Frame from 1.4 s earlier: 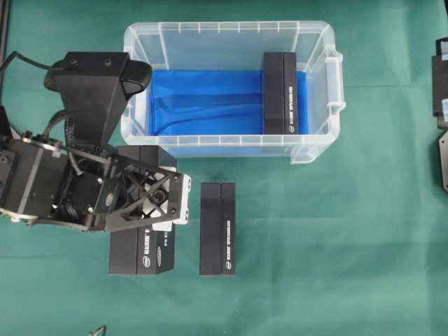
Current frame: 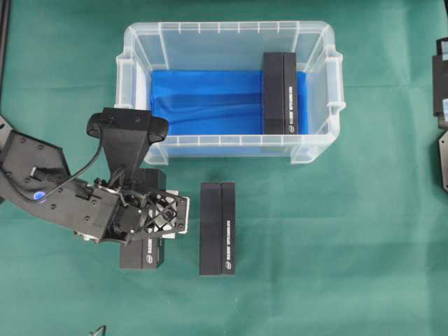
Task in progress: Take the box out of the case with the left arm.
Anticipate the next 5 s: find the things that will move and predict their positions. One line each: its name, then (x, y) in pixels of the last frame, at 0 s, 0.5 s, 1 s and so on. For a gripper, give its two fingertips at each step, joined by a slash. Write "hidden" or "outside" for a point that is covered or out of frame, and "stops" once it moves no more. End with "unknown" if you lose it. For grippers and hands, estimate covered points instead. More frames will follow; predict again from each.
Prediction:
black camera box: (143, 218) (149, 221) (154, 224) (159, 226) stops
robot's left gripper: (119, 208)/(159, 211) (138, 217)/(174, 220) (136, 217)/(172, 220) (129, 217)/(179, 221) (120, 212)/(176, 217) (111, 208)/(171, 213) (65, 206)/(124, 215) (18, 186)/(76, 194) (18, 173)/(76, 181) (19, 109)/(75, 114) (15, 85)/(71, 90)

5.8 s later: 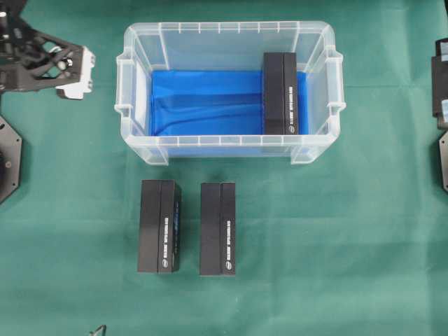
robot's left gripper: (28, 82)/(84, 87) (101, 79)/(158, 86) (198, 73)/(255, 80) (261, 88)/(317, 95) (267, 90)/(322, 97) (265, 86)/(320, 93) (264, 86)/(320, 92) (263, 87)/(319, 93) (256, 85)/(308, 90) (257, 85)/(307, 88) (259, 89)/(308, 92)

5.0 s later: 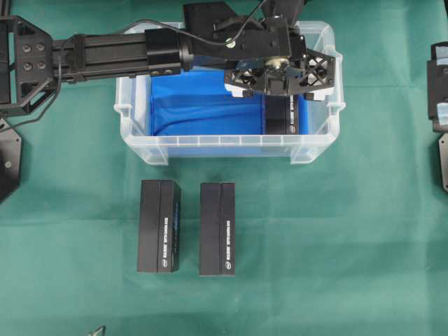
black camera box: (280, 97) (280, 97) (280, 96) (282, 91) (284, 87) (282, 81) (275, 73) (275, 73) (275, 73) (276, 80) (277, 90)
robot's left gripper: (259, 89)/(309, 91) (254, 96)/(302, 99) (263, 97)/(297, 99) (267, 98)/(301, 99) (259, 84)/(298, 83) (265, 61)/(310, 60) (255, 53)/(302, 51) (255, 52)/(302, 50) (255, 52)/(302, 50) (255, 52)/(302, 50) (256, 55)/(304, 53)

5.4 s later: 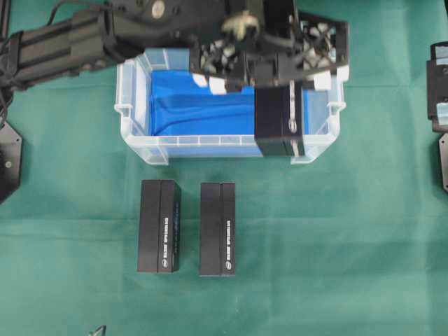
black camera box: (279, 99) (278, 188) (272, 233) (272, 226) (270, 228) (267, 230) (275, 229) (271, 229) (274, 230) stops
robot's left gripper: (260, 80)/(308, 79) (257, 182)/(308, 183) (248, 228)/(299, 229) (249, 216)/(299, 217) (256, 222)/(299, 223) (251, 227)/(288, 227) (260, 226)/(295, 227) (256, 225)/(291, 227) (251, 226)/(300, 229) (241, 221)/(292, 223) (253, 206)/(312, 210)

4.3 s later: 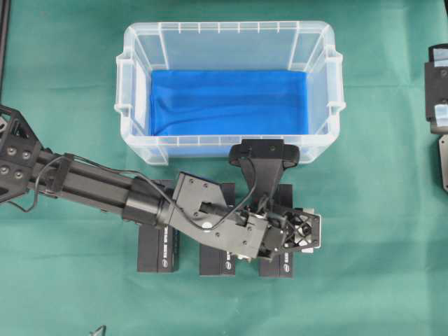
robot's left gripper: (250, 225)/(298, 228) (235, 211)/(291, 214) (256, 204)/(315, 208) (233, 212)/(289, 217) (155, 221)/(214, 225) (56, 207)/(113, 212) (25, 196)/(79, 203) (13, 155)/(66, 156) (9, 90)/(62, 91) (8, 66)/(60, 65) (8, 68)/(60, 66)

